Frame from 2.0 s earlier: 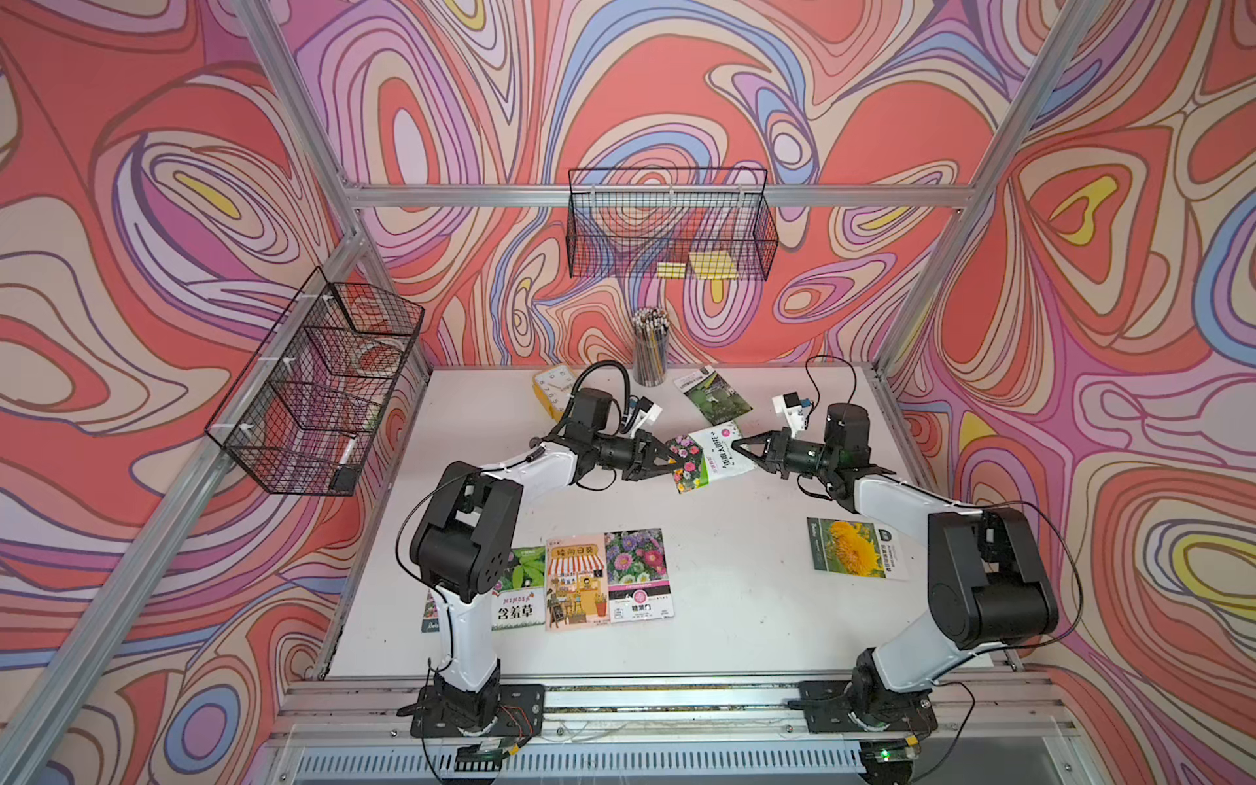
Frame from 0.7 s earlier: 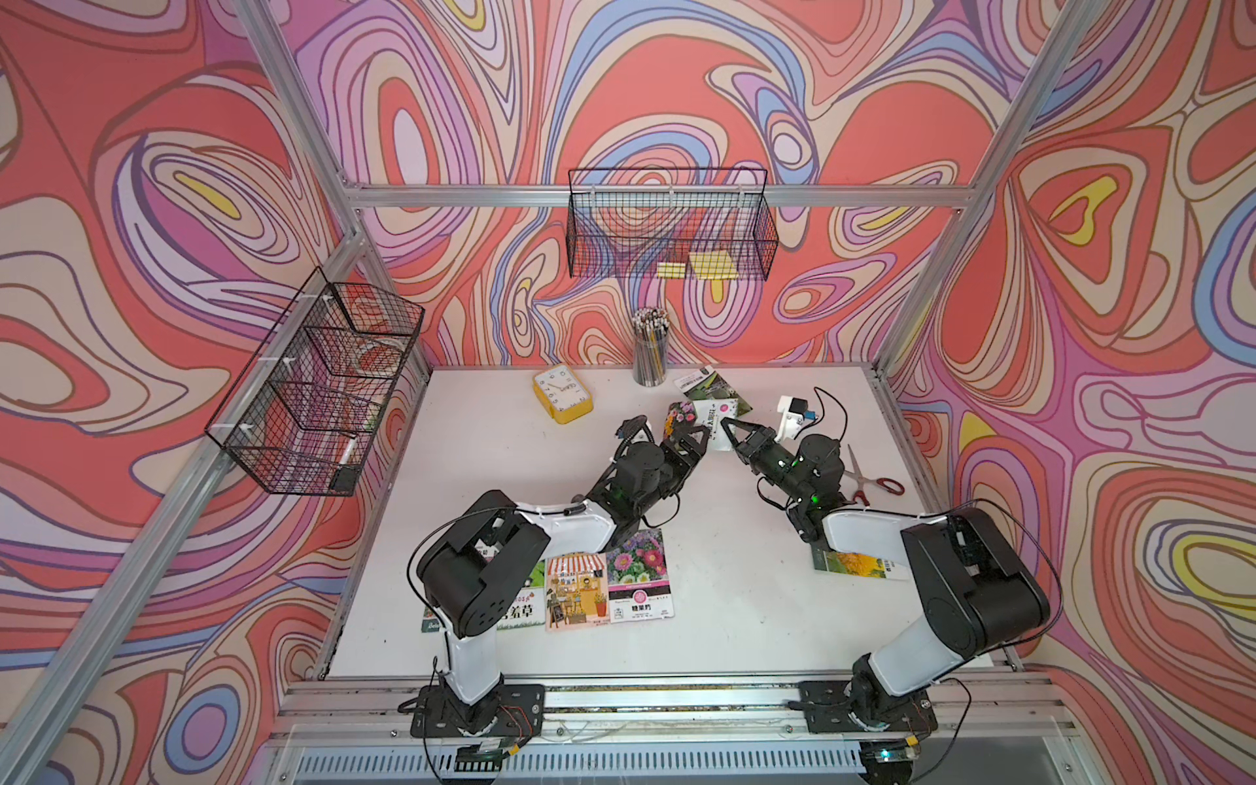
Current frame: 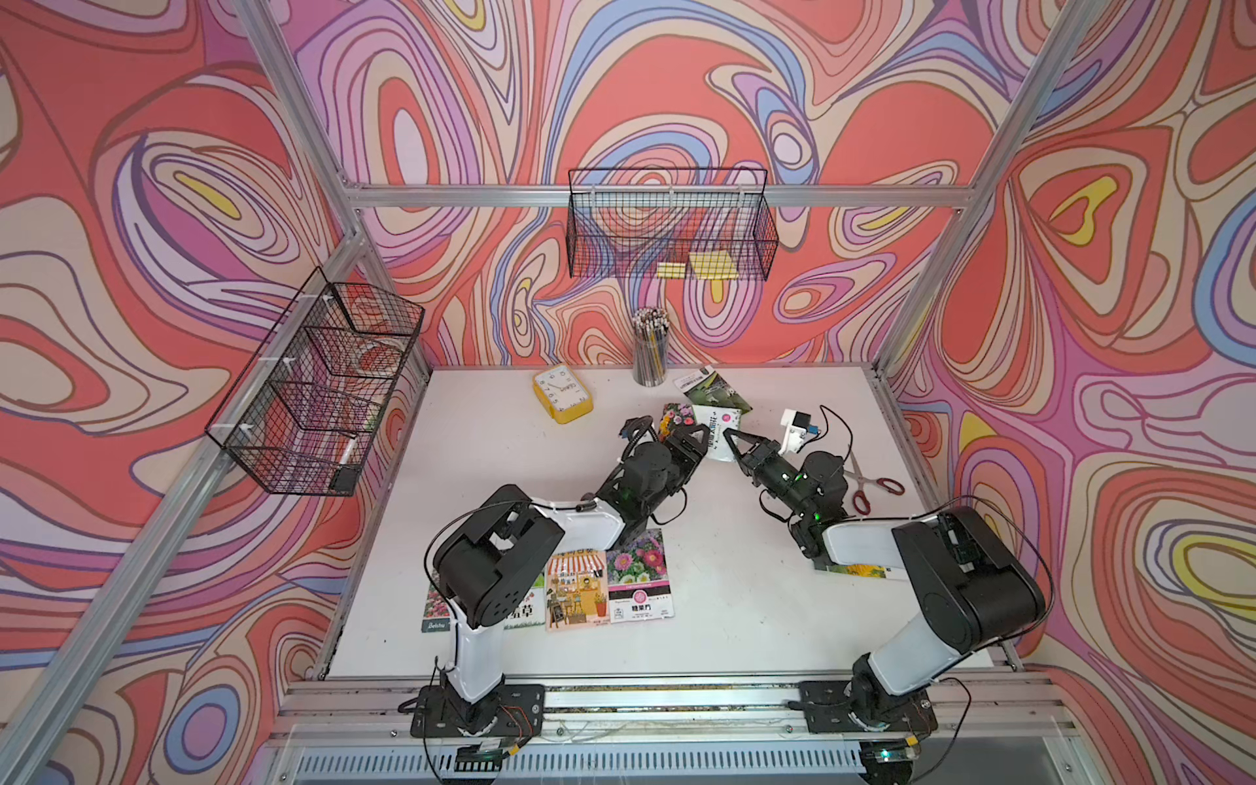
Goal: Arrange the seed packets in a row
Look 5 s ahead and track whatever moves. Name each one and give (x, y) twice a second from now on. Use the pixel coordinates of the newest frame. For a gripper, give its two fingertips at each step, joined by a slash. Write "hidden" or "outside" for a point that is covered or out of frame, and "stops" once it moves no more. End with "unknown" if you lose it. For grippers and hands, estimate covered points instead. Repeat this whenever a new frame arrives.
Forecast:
white seed packet with multicolored flowers: (703, 430) (699, 432) (703, 460) (709, 476) (721, 493) (727, 533) (714, 566) (707, 574) (701, 570) stops
robot's left gripper: (697, 446)/(708, 427) (704, 435)/(705, 434) (705, 472)/(706, 471) (710, 479)/(711, 478) (694, 490)/(711, 479) (628, 465)/(667, 452) (620, 478)/(660, 463) stops
robot's right gripper: (725, 431)/(725, 431) (724, 438)/(727, 445) (734, 456)/(745, 465) (727, 474)/(730, 480) (735, 491)/(735, 491) (747, 536)/(748, 536) (736, 567)/(737, 568) (730, 576)/(731, 577) (724, 575)/(725, 576) (718, 574)/(719, 574) (713, 571)/(725, 579)

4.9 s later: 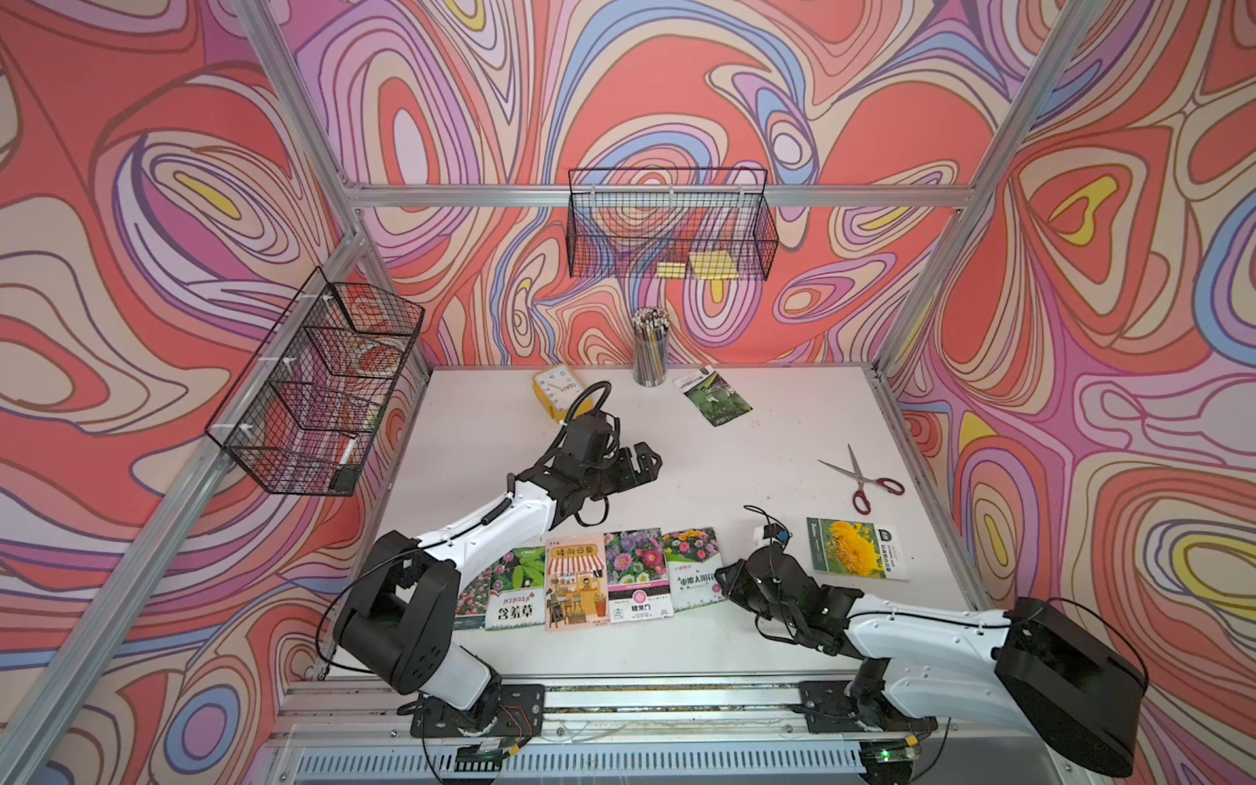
yellow marigold seed packet: (858, 548) (858, 548) (858, 548) (858, 548) (852, 544) (779, 511) (752, 496) (748, 495) (752, 495) (746, 489) (742, 465)
robot's left gripper: (620, 475)/(660, 460) (624, 473)/(663, 459) (708, 460)/(749, 457) (741, 493)/(780, 492) (712, 476)/(750, 475) (700, 475)/(737, 473) (685, 470)/(721, 467) (699, 469)/(731, 465) (722, 495)/(749, 491) (732, 507)/(736, 506) (733, 488)/(734, 488)
robot's right gripper: (716, 573)/(721, 576) (717, 560)/(745, 578) (820, 509)/(856, 545) (833, 513)/(869, 548) (821, 500)/(851, 531) (756, 470)/(779, 497) (737, 448)/(763, 473) (754, 500)/(783, 528) (747, 491)/(772, 517) (749, 482)/(769, 509) (760, 483)/(776, 512)

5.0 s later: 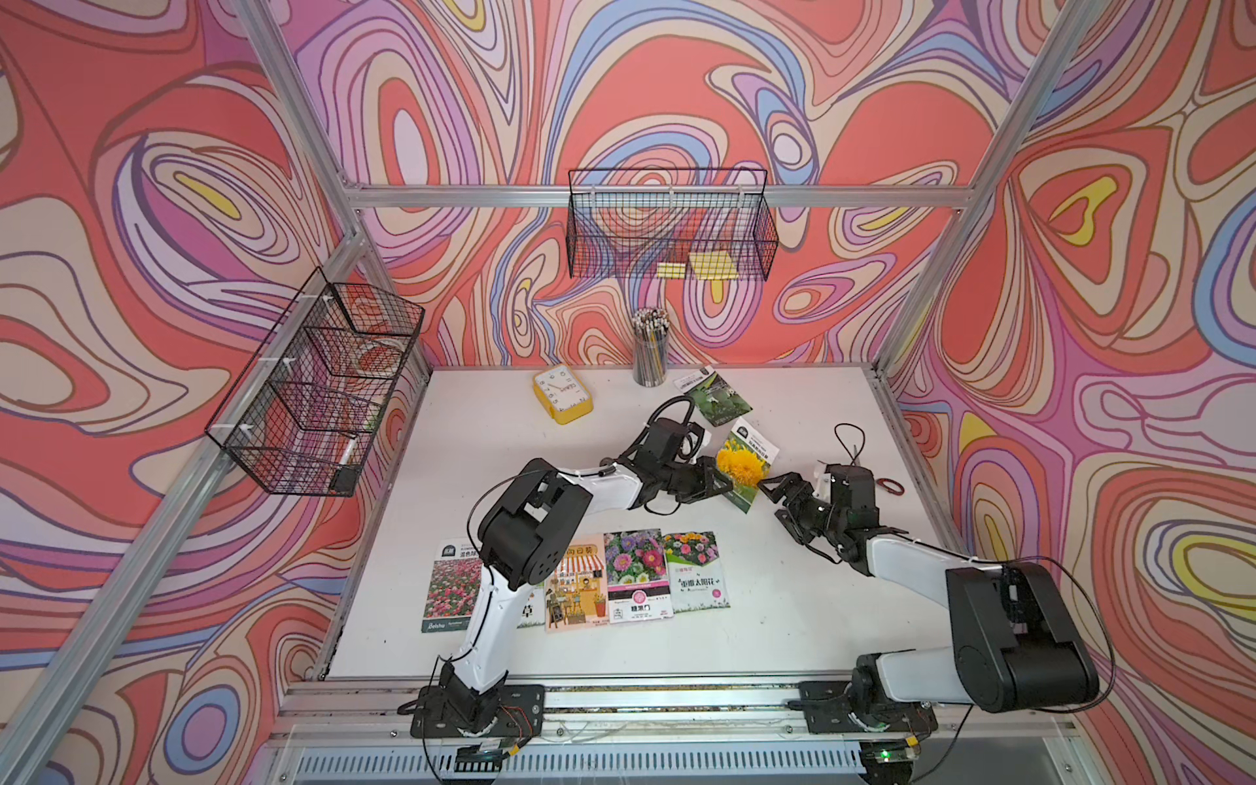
yellow marigold seed packet: (742, 465) (746, 459) (746, 457) (750, 459) (746, 487) (752, 559) (758, 566) (756, 563) (752, 560) stops
robot's left gripper: (733, 488)/(734, 488) (743, 487)/(744, 487) (749, 486)/(750, 485) (754, 484)/(755, 483) (714, 492)/(742, 475) (681, 474)/(712, 457) stops
robot's right gripper: (760, 483)/(776, 512) (758, 474)/(762, 495) (759, 476)/(759, 494) (757, 480)/(757, 494) (758, 506)/(758, 507) (769, 580)/(770, 580) (776, 590)/(777, 591) (772, 585)/(773, 586) (767, 581)/(768, 581) (762, 570)/(769, 583) (765, 561)/(785, 587)

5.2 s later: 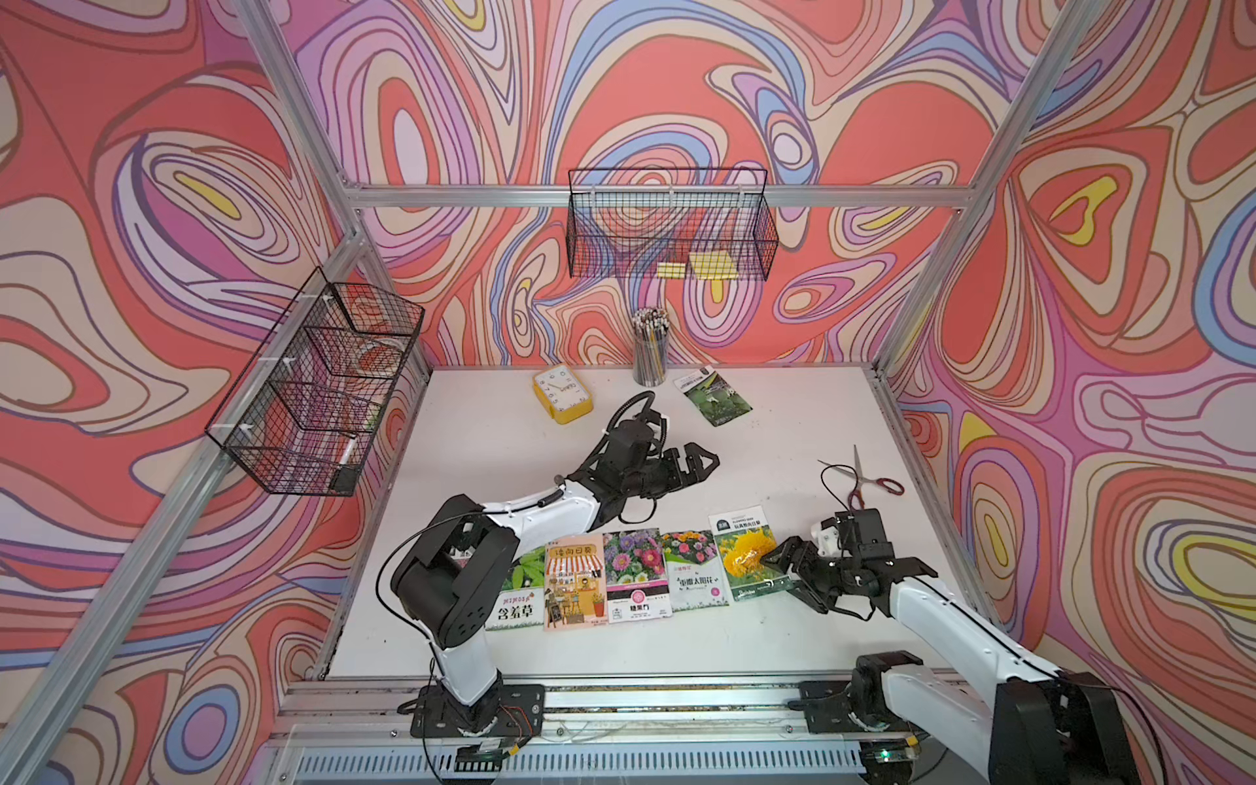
robot's left gripper: (686, 475)/(719, 461) (685, 478)/(719, 464) (687, 482)/(722, 468) (686, 484)/(721, 472) (685, 484)/(721, 472) (686, 485)/(721, 474) (684, 488)/(720, 478) (685, 486)/(721, 477) (686, 483)/(723, 473) (688, 449)/(725, 439) (678, 430)/(710, 416)
robot's right gripper: (762, 561)/(788, 589) (762, 560)/(800, 594) (746, 565)/(791, 590) (752, 578)/(804, 590) (749, 587)/(801, 593) (748, 535)/(795, 552) (736, 518)/(778, 537) (739, 528)/(780, 550) (738, 530)/(777, 555) (740, 479)/(781, 499) (726, 410)/(760, 429)

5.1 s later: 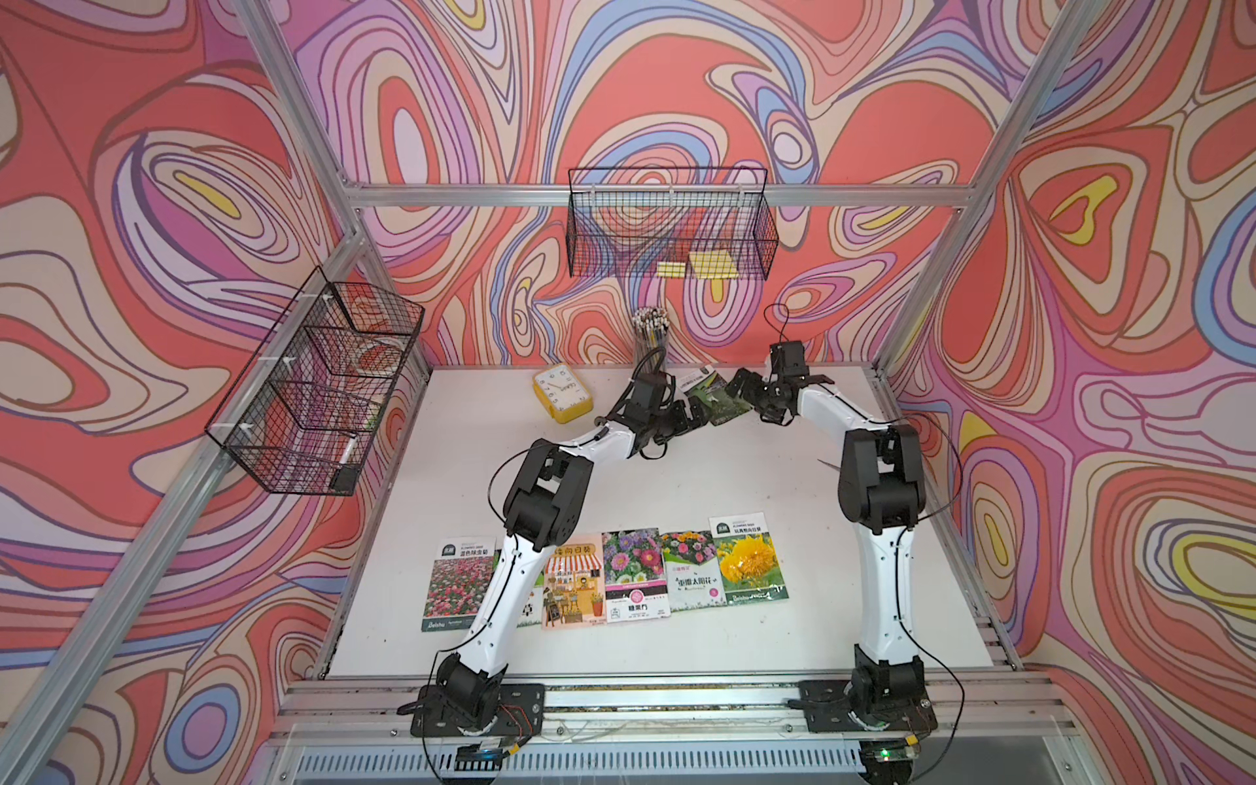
dark green leafy seed packet: (714, 396) (716, 396) (707, 405) (693, 422) (692, 442) (704, 452) (703, 486) (706, 523) (715, 530) (722, 508) (724, 441)
robot's left gripper: (682, 427)/(712, 412) (694, 410)/(714, 385) (698, 410)/(715, 386) (701, 418)/(702, 417) (696, 447)/(697, 447) (711, 468)/(712, 467) (716, 490)/(716, 490) (703, 532)/(703, 532) (714, 548)/(715, 547) (690, 544)/(718, 528) (714, 503)/(732, 479)
robot's right gripper: (727, 388)/(759, 407) (722, 360)/(743, 382) (708, 378)/(719, 397) (721, 406)/(732, 426) (732, 436)/(744, 458) (737, 452)/(744, 470) (746, 457)/(764, 475) (736, 483)/(748, 499) (723, 494)/(724, 495) (738, 466)/(738, 466) (746, 414)/(746, 414)

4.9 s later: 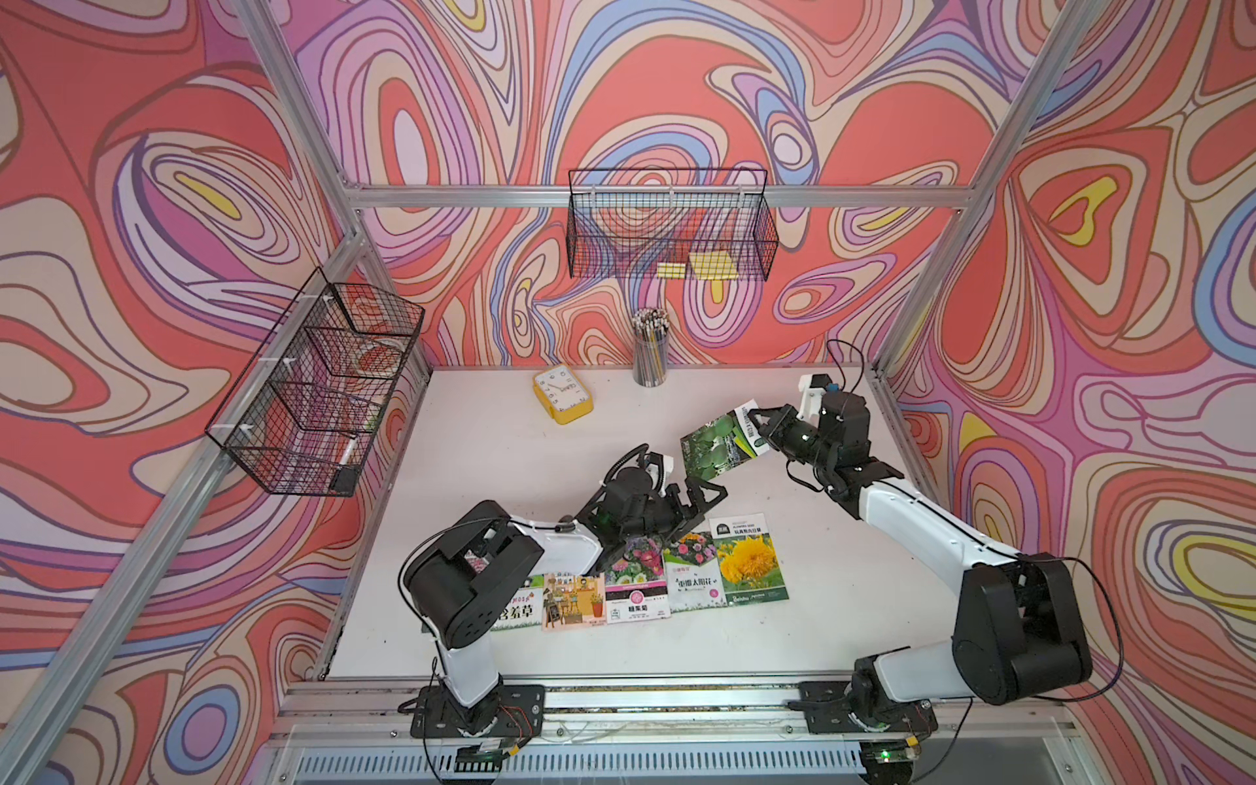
dark green leafy seed packet: (724, 442) (724, 439) (722, 434) (722, 432) (738, 446) (760, 485) (762, 494) (773, 506) (804, 522) (813, 527) (814, 529)
robot's left gripper: (704, 516)/(727, 493) (727, 483)/(741, 460) (728, 481)/(742, 459) (732, 450)/(740, 438) (742, 448)/(743, 447) (761, 500)/(762, 499) (761, 506)/(762, 505) (725, 503)/(747, 488) (687, 504)/(717, 496) (683, 518)/(712, 511) (689, 517)/(714, 510)
robot's right gripper: (749, 412)/(749, 413) (751, 415)/(752, 416) (747, 407)/(748, 408) (753, 426)/(753, 426) (765, 432)/(776, 446) (780, 473)/(792, 486) (781, 496)/(784, 500) (798, 504)/(798, 505) (829, 525)/(830, 526) (839, 542)/(840, 543) (840, 549)/(841, 550)

